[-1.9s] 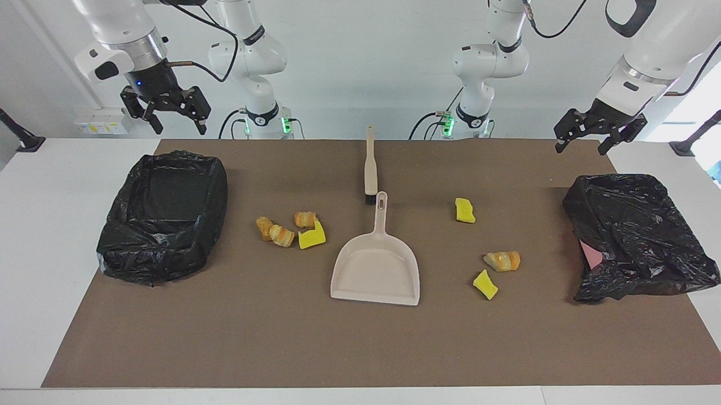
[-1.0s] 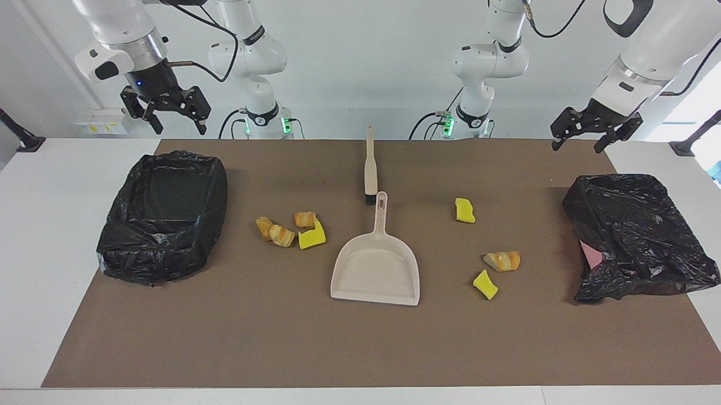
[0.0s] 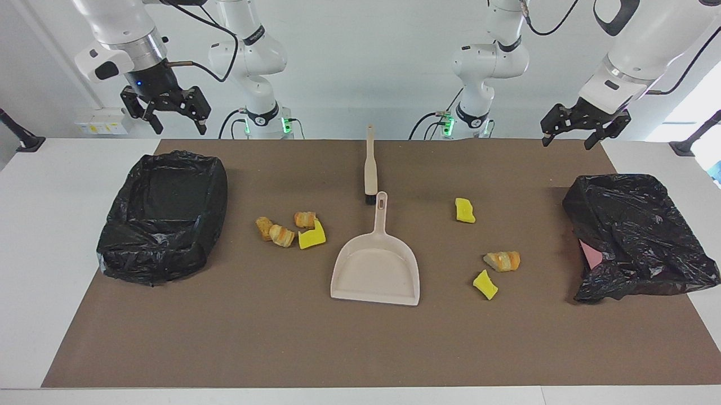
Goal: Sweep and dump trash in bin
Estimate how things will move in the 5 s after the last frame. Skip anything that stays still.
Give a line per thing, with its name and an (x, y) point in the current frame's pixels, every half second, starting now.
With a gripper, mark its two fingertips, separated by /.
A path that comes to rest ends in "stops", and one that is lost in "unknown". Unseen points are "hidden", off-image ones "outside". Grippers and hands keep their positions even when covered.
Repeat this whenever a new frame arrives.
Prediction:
beige hand brush: (371, 168) (371, 168) (371, 168) (371, 168) (371, 168) (371, 168) (371, 168) (371, 168) (372, 167) (386, 169) (434, 192)
robot's left gripper: (547, 143)/(586, 145) (521, 144)/(559, 149) (462, 165)/(497, 168) (411, 174)/(442, 175) (382, 170)/(410, 172) (365, 158)/(392, 161) (357, 149)/(382, 153) (364, 155)/(378, 156) (371, 153)/(378, 153) (389, 151)/(396, 150) (436, 177)/(443, 176)
robot's right gripper: (162, 132)/(202, 132) (162, 132)/(202, 132) (156, 130)/(197, 131) (160, 130)/(200, 131) (164, 132)/(204, 133) (169, 128)/(208, 128) (171, 129)/(210, 130) (174, 130)/(212, 130) (175, 130)/(213, 130) (179, 131)/(217, 131) (226, 149)/(263, 151)

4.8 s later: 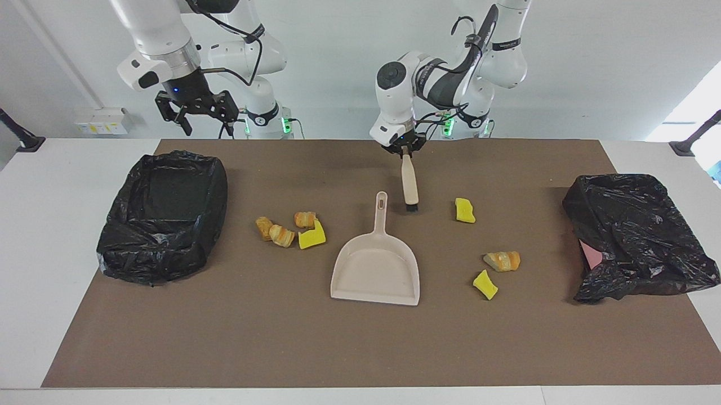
beige dustpan: (376, 262) (376, 262) (376, 262) (376, 262) (376, 259) (377, 238) (375, 219) (384, 221) (389, 217) stops
beige hand brush: (408, 175) (471, 215) (523, 243) (548, 252) (554, 254) (537, 260) (522, 264) (501, 260) (475, 252) (449, 238) (433, 217)
yellow sponge piece: (486, 285) (486, 285) (486, 285) (486, 285) (486, 285) (486, 285) (486, 285) (475, 276) (452, 265) (428, 251) (405, 235)
striped croissant piece: (502, 261) (502, 261) (502, 261) (502, 261) (502, 261) (501, 260) (498, 260) (482, 254) (458, 243) (430, 229) (408, 215)
robot's left gripper: (412, 164)/(420, 163) (463, 196)/(471, 194) (509, 221)/(518, 219) (548, 227)/(557, 226) (544, 231)/(554, 231) (537, 235)/(546, 237) (523, 241)/(532, 244) (512, 240)/(520, 243) (484, 232)/(491, 236) (449, 210)/(456, 214) (429, 191)/(436, 195)
robot's right gripper: (202, 135)/(240, 136) (272, 183)/(307, 186) (342, 210)/(374, 214) (361, 218)/(391, 221) (372, 217)/(386, 218) (369, 213)/(379, 210) (330, 196)/(336, 189) (339, 207)/(343, 199) (351, 197)/(354, 189) (344, 201)/(348, 193) (343, 201)/(347, 193)

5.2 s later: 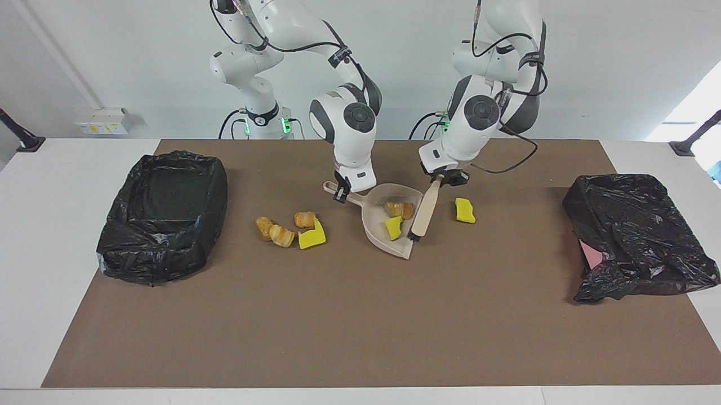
beige dustpan: (386, 215) (386, 215) (385, 214) (385, 213) (385, 213) (385, 213) (385, 213) (384, 213) (352, 207) (308, 198) (242, 183)
beige hand brush: (428, 205) (460, 195) (479, 191) (469, 196) (438, 198) (422, 195) (412, 194) (414, 191) (424, 189) (431, 186) (418, 179)
yellow sponge piece with green back: (464, 210) (464, 210) (464, 210) (455, 213) (426, 217) (408, 219) (401, 221) (398, 225) (365, 221) (317, 214) (252, 200)
yellow sponge piece: (393, 227) (392, 226) (393, 226) (394, 225) (394, 225) (394, 225) (387, 227) (381, 229) (346, 223) (296, 214) (229, 200)
striped croissant piece: (400, 209) (398, 208) (398, 208) (399, 207) (399, 207) (398, 207) (388, 210) (380, 213) (349, 207) (303, 198) (238, 183)
robot's left gripper: (435, 180)/(442, 183) (465, 167)/(473, 167) (475, 170)/(482, 169) (450, 184)/(457, 184) (429, 179)/(436, 181) (417, 178)/(424, 181) (407, 175)/(414, 178) (416, 172)/(423, 175) (419, 166)/(426, 167) (415, 162)/(422, 162) (390, 154)/(397, 153)
robot's right gripper: (341, 202)/(345, 194) (340, 204)/(343, 196) (341, 203)/(344, 195) (341, 203)/(344, 195) (340, 203)/(343, 195) (340, 203)/(343, 195) (340, 203)/(343, 195) (340, 203)/(343, 195) (307, 196)/(312, 187) (221, 165)/(229, 157) (118, 145)/(127, 137)

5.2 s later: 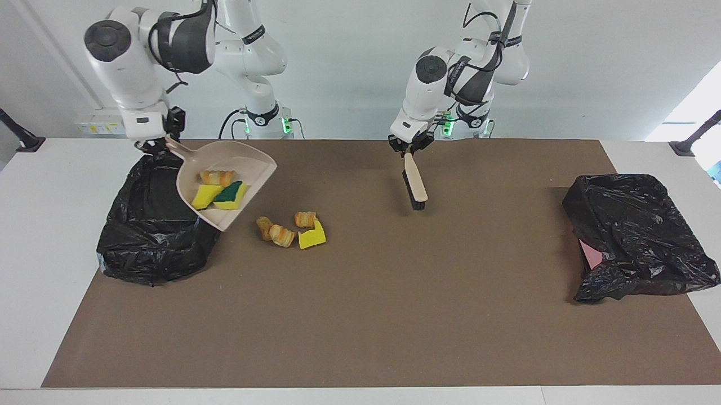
beige dustpan: (220, 178) (143, 164) (148, 158) (144, 151) (158, 130) (210, 144) (262, 174) (330, 235) (383, 268) (403, 279) (412, 279)
beige hand brush: (412, 175) (394, 173) (389, 171) (389, 171) (389, 171) (389, 171) (389, 171) (389, 171) hidden hidden (389, 171)
yellow sponge piece with green back: (230, 196) (159, 185) (197, 187) stops
yellow sponge piece: (206, 196) (134, 182) (182, 187) (180, 189) (175, 208) (171, 212) stops
striped croissant piece: (216, 178) (142, 167) (187, 172) (186, 173) (180, 181) (178, 185) stops
robot's left gripper: (386, 155)/(393, 154) (383, 158)/(392, 158) (385, 170)/(412, 167) (428, 187)/(458, 186) (492, 181)/(526, 182) (539, 158)/(576, 160) (552, 154)/(590, 156) (554, 154)/(592, 155) (553, 152)/(591, 154) stops
robot's right gripper: (101, 139)/(110, 130) (83, 139)/(91, 130) (87, 147)/(89, 137) (78, 130)/(80, 119) (83, 94)/(90, 85) (176, 104)/(186, 99) (259, 137)/(271, 136) (326, 192)/(337, 191) (389, 226)/(400, 226) (401, 231)/(412, 231) (391, 214)/(422, 212)

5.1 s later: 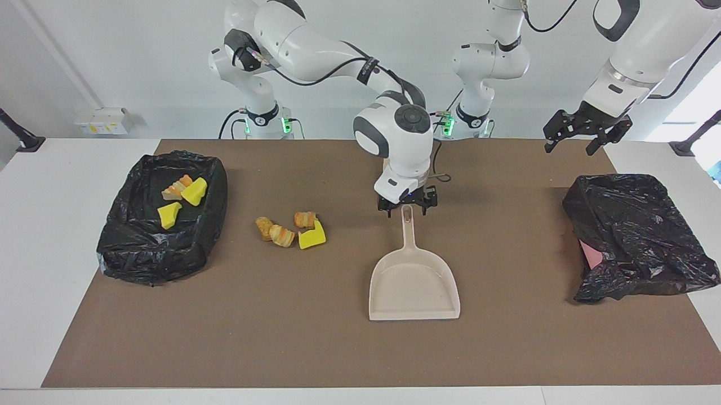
beige dustpan: (413, 279) (413, 279) (413, 279) (413, 279) (413, 279) (413, 279) (415, 279) (429, 281) (406, 277) (390, 264) (389, 241)
beige hand brush: (389, 171) (389, 171) (389, 171) (389, 171) (387, 170) (382, 168) (299, 196) (262, 202) (254, 211) (274, 215) (270, 210)
brown bread piece: (265, 227) (265, 227) (265, 227) (265, 227) (265, 227) (265, 227) (265, 227) (265, 227) (267, 227) (287, 229) (290, 230)
striped croissant piece: (282, 236) (282, 236) (282, 236) (282, 236) (282, 236) (282, 236) (282, 236) (283, 238) (279, 242) (295, 245) (296, 246)
robot's left gripper: (550, 149)/(589, 151) (545, 148)/(583, 150) (509, 174)/(546, 178) (454, 211)/(488, 212) (412, 229)/(445, 229) (389, 232)/(419, 232) (403, 234)/(414, 233) (427, 228)/(438, 229) (427, 227)/(437, 232) (431, 229)/(438, 237) (434, 219)/(438, 227)
robot's right gripper: (390, 208)/(421, 205) (384, 162)/(413, 161) (373, 150)/(400, 147) (372, 147)/(394, 145) (380, 148)/(387, 147) (357, 143)/(365, 143) (303, 164)/(312, 165) (260, 169)/(268, 169) (248, 177)/(256, 177) (270, 184)/(278, 184) (268, 175)/(276, 175)

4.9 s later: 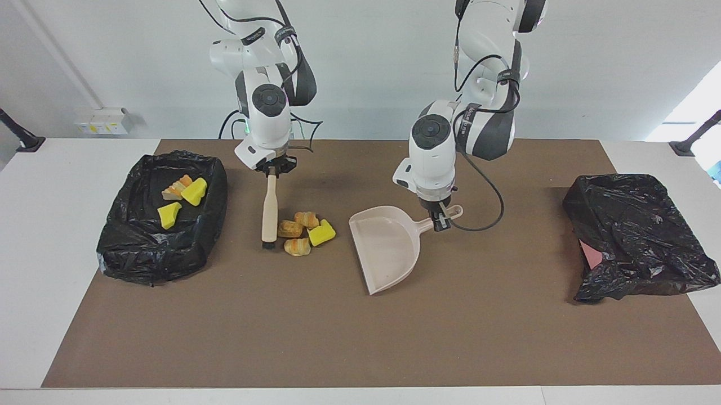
beige dustpan: (390, 243) (382, 225) (380, 222) (379, 222) (378, 224) (387, 229) (428, 226) (482, 220) (531, 213) (591, 202) (644, 192)
beige hand brush: (270, 209) (267, 214) (292, 219) (330, 208) (327, 187) (319, 151) (341, 151) (357, 158) stops
yellow sponge piece: (321, 233) (321, 233) (339, 224) (379, 209) (389, 222) (400, 226) (442, 223) (498, 217) (545, 212) (607, 202) (661, 192)
golden bread piece: (306, 219) (306, 219) (319, 216) (352, 209) (364, 208) (374, 212) (410, 206) (462, 198) (510, 192) (568, 183) (618, 174)
brown bread piece: (290, 230) (290, 230) (312, 228) (354, 221) (371, 223) (382, 227) (421, 223) (474, 216) (523, 210) (582, 199) (634, 190)
striped croissant piece: (296, 246) (296, 246) (314, 246) (361, 241) (374, 242) (385, 248) (426, 247) (481, 241) (528, 235) (590, 224) (643, 214)
robot's left gripper: (435, 221)/(439, 230) (424, 205)/(427, 213) (419, 199)/(423, 206) (417, 202)/(421, 209) (418, 205)/(422, 212) (438, 210)/(443, 217) (487, 204)/(493, 213) (540, 202)/(546, 211) (605, 192)/(611, 201) (665, 172)/(674, 181) (711, 174)/(720, 182)
robot's right gripper: (269, 176)/(277, 177) (267, 184)/(275, 184) (290, 188)/(298, 187) (331, 177)/(338, 174) (316, 156)/(324, 154) (322, 114)/(330, 115) (347, 127)/(354, 127) (357, 136)/(365, 136) (355, 138)/(362, 138) (352, 140)/(374, 140) (324, 155)/(354, 158)

